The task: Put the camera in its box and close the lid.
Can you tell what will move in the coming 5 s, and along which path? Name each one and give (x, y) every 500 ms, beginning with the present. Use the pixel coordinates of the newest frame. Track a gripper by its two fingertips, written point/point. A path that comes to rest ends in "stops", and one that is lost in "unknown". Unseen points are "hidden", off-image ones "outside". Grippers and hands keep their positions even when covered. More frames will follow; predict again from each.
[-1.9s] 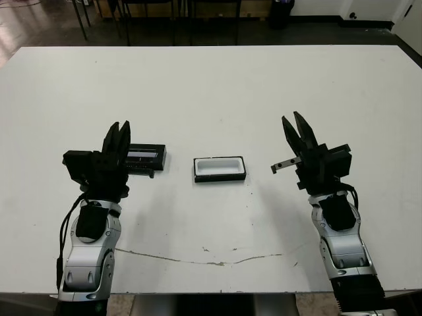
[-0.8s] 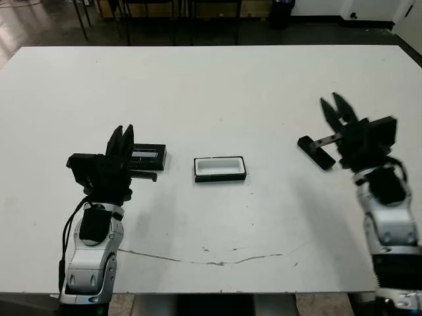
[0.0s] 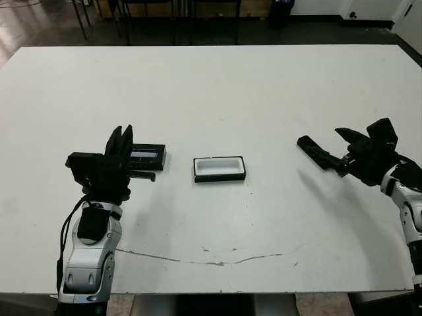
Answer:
slim black camera: (316, 153) (316, 153) (316, 153) (314, 152) (310, 152) (297, 147) (278, 133) (256, 130) (232, 144) (224, 152) (224, 158)
right gripper: (305, 147)/(335, 129) (302, 159)/(338, 138) (301, 159)/(338, 142) (302, 157)/(326, 144) (301, 158)/(312, 146) (290, 155)/(300, 140) (272, 142)/(279, 125) (252, 140)/(256, 122) (231, 156)/(232, 134) (223, 164)/(222, 142) (224, 169)/(223, 148)

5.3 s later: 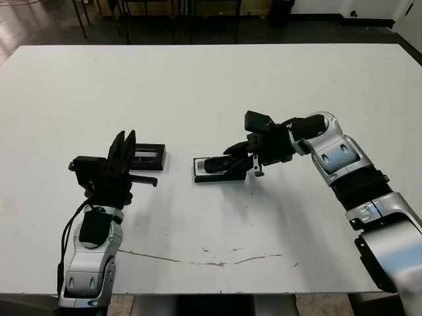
left gripper: (124, 130)/(134, 130) (123, 133)/(133, 132) (123, 134)/(133, 133) (123, 134)/(133, 133) (123, 135)/(133, 134) (115, 127)/(125, 127) (104, 118)/(115, 118) (94, 60)/(102, 68) (121, 117)/(125, 121) (123, 129)/(127, 134) (118, 137)/(121, 143)
right gripper: (225, 174)/(223, 153) (224, 175)/(222, 155) (224, 176)/(222, 152) (224, 177)/(222, 145) (224, 178)/(222, 138) (239, 162)/(251, 126) (258, 141)/(288, 113) (266, 142)/(275, 132) (268, 149)/(274, 140) (269, 153)/(275, 144) (270, 158)/(276, 149)

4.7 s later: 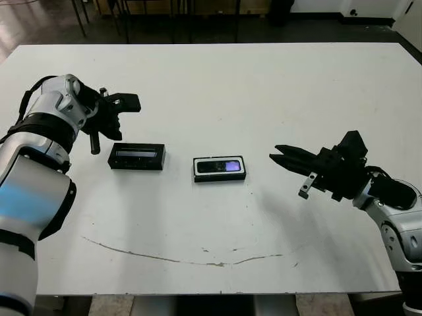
black box lid: (137, 157) (136, 158) (137, 161) (138, 167) (140, 172) stops
left gripper: (119, 134)/(122, 140) (117, 139)/(120, 145) (113, 145)/(116, 150) (107, 153)/(109, 158) (100, 161)/(103, 165) (78, 135)/(84, 141) (60, 107)/(80, 119) (73, 119)/(107, 141) (98, 146)/(135, 174) (113, 158)/(147, 188) (118, 161)/(151, 192)
right gripper: (269, 155)/(275, 146) (271, 159)/(276, 150) (271, 161)/(277, 153) (271, 161)/(276, 152) (271, 161)/(276, 152) (268, 165)/(273, 157) (266, 170)/(270, 162) (265, 171)/(270, 162) (265, 172)/(269, 164) stops

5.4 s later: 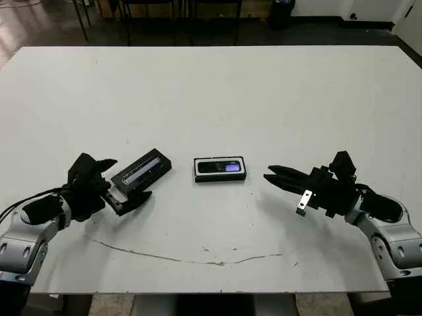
black box lid: (141, 174) (141, 174) (152, 162) (167, 147) (180, 137) (192, 150) (203, 160) (206, 160) (210, 161) (214, 162) (219, 163)
left gripper: (118, 161)/(152, 192) (128, 166)/(154, 190) (141, 154)/(162, 178) (155, 139)/(173, 164) (168, 129)/(182, 155) (182, 140)/(191, 168) (193, 149)/(198, 179) (195, 152)/(200, 182) (198, 154)/(202, 185) (201, 156)/(205, 188) (206, 156)/(208, 188)
right gripper: (263, 175)/(268, 167) (263, 175)/(268, 167) (268, 169)/(272, 161) (273, 161)/(278, 153) (278, 155)/(284, 147) (282, 155)/(287, 148) (284, 155)/(290, 148) (286, 155)/(291, 148) (287, 155)/(292, 148) (288, 156)/(293, 148) (291, 158)/(296, 151)

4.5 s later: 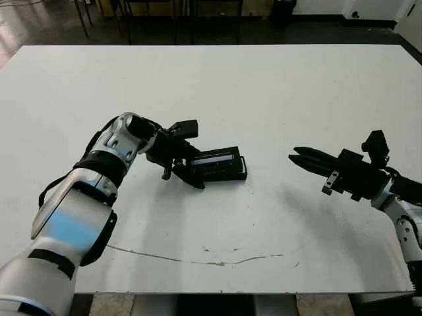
black box lid: (214, 162) (219, 163) (226, 166) (226, 167) (220, 166) (221, 166) (222, 165) (221, 165) (221, 166) stops
left gripper: (201, 156)/(205, 188) (206, 156)/(208, 188) (213, 156)/(215, 188) (215, 157)/(216, 188) (210, 147)/(210, 193) (159, 113)/(177, 157) (128, 92)/(158, 130) (174, 120)/(193, 136) (210, 146)/(220, 145) (215, 159)/(224, 159) (213, 164)/(222, 165)
right gripper: (288, 156)/(293, 148) (291, 158)/(296, 151) (291, 162)/(297, 154) (291, 163)/(297, 155) (292, 160)/(297, 153) (288, 158)/(293, 151) (285, 156)/(290, 149) (283, 152)/(288, 145) (281, 150)/(287, 143) (281, 152)/(287, 145) (284, 149)/(290, 142)

